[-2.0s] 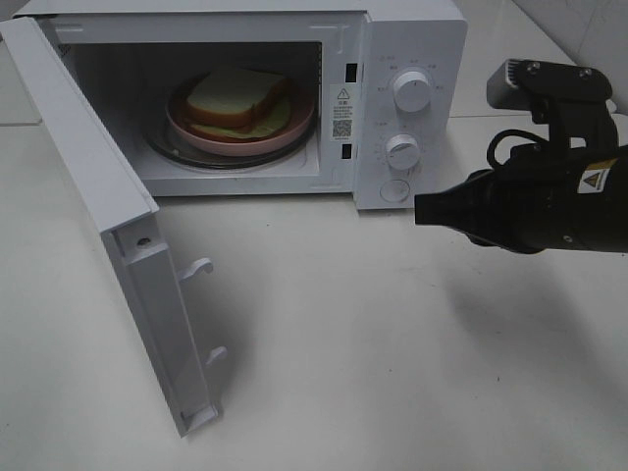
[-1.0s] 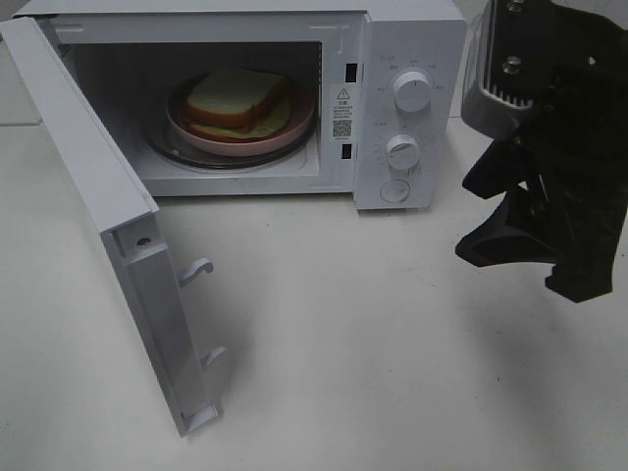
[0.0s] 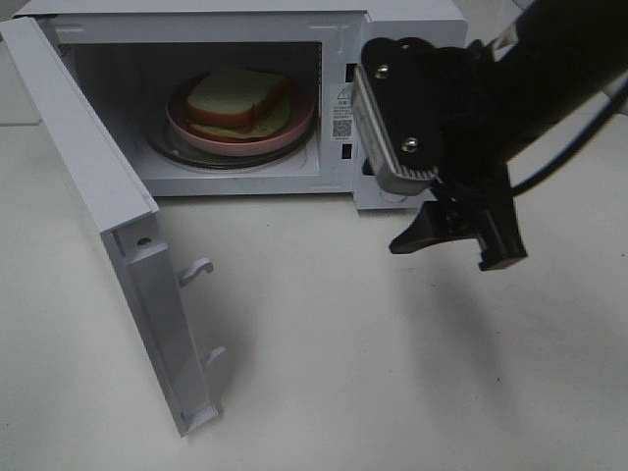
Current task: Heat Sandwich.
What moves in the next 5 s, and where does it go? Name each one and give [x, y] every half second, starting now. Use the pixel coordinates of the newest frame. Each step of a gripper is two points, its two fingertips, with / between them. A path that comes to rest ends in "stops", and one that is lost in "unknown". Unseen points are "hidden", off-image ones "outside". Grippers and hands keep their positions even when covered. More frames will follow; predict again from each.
right gripper: [391, 248]/[371, 173] [293, 235]/[285, 166] [251, 213]/[246, 150] [250, 195]/[246, 137] [249, 176]/[246, 125] [241, 177]/[241, 126] [237, 184]/[238, 134] [234, 180]/[237, 140] [233, 174]/[237, 148] [232, 171]/[237, 152] [232, 171]/[237, 154]

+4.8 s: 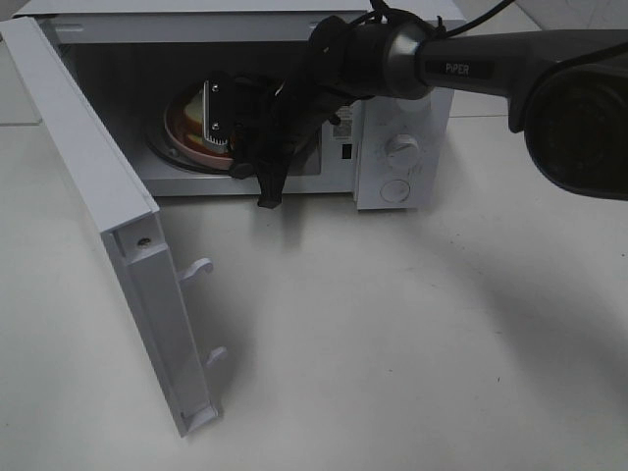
pink plate with sandwich: [239, 123] [239, 126] [236, 129] [235, 132] [239, 139] [270, 189] [301, 238] [341, 266] [374, 271] [443, 272] [533, 276]
right gripper: [232, 171]/[237, 153] [232, 173]/[237, 156] [233, 176]/[237, 159] [240, 182]/[243, 163] [257, 188]/[258, 170] [294, 227]/[296, 207] [331, 266]/[334, 243] [377, 290]/[382, 267] [411, 296]/[415, 273] [459, 300]/[463, 279] [518, 306]/[525, 287]

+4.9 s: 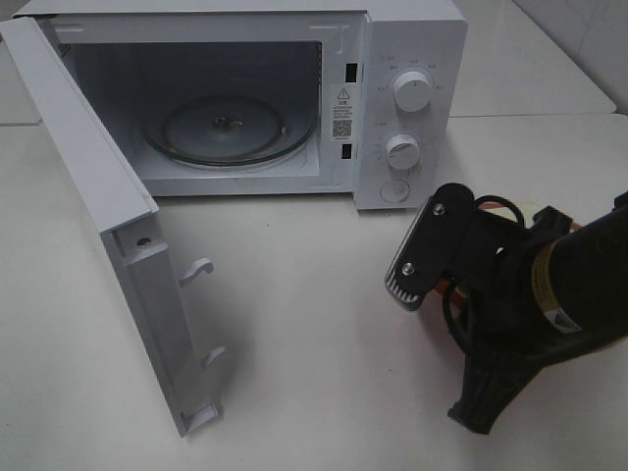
pink plate with sandwich: [523, 275] [574, 282] [594, 288] [592, 293] [590, 297] stops
right gripper: [510, 306]/[516, 287] [548, 305]/[559, 289] [560, 305]/[575, 292] [554, 305]/[573, 294] [543, 295]/[571, 285] [509, 240]/[568, 232] [491, 207]/[559, 198] [524, 190]/[595, 184] [590, 134]/[626, 131] outside outside

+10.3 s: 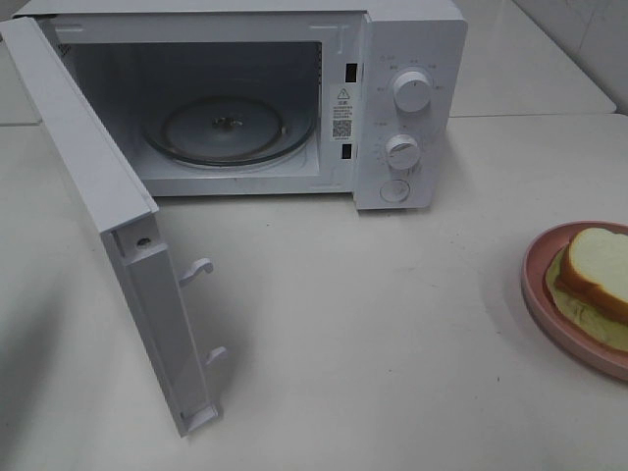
white microwave door: [113, 221] [113, 221] [137, 207] [159, 176] [180, 146] [192, 126] [192, 121] stops
left gripper: outside outside [55, 124]/[78, 157] [123, 123]/[143, 148] [191, 123]/[207, 138] [239, 119]/[253, 129] [243, 107]/[256, 116] [245, 99]/[258, 109] [245, 99]/[258, 109] [238, 115]/[253, 120] [338, 85]/[347, 96]

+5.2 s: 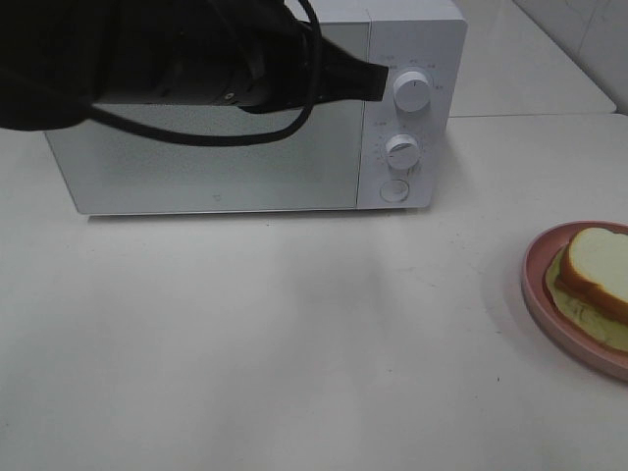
left gripper: [378, 73]/[385, 86] [289, 110]/[290, 137] [158, 88]/[164, 119] [27, 51]/[49, 106] outside [137, 171]/[175, 205] [8, 334]/[17, 342] outside outside outside outside

